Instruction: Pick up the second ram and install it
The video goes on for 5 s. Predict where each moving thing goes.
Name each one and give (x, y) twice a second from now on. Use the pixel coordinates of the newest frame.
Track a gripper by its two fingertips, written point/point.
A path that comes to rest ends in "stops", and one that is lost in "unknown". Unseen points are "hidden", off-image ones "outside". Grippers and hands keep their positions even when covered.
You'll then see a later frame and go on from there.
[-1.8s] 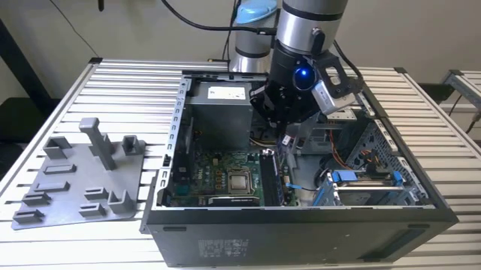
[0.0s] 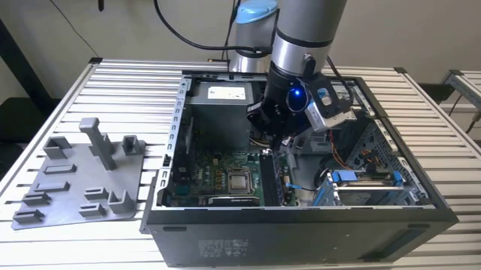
black RAM stick: (277, 158) (274, 161) (273, 165) (271, 168) (270, 172) (269, 174) (268, 175) stops
gripper: (276, 145)/(274, 145) (274, 148)/(272, 148) (273, 152)/(271, 152) (272, 156)/(270, 156) (272, 160)/(270, 160) (271, 164)/(269, 164) (271, 165)/(269, 165) (271, 166)/(269, 166) (271, 167)/(269, 167) stops

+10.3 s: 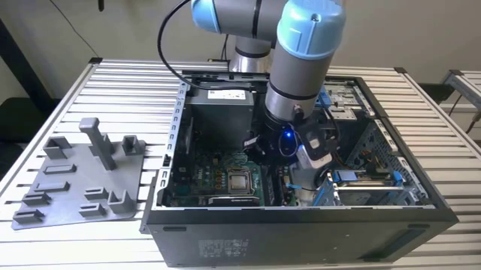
gripper: (272, 173)/(270, 173) (271, 173)/(270, 173) (271, 173)/(270, 173) (272, 173)/(269, 173) (273, 172)/(268, 172) (275, 167)/(269, 167) (276, 164)/(270, 163) stops

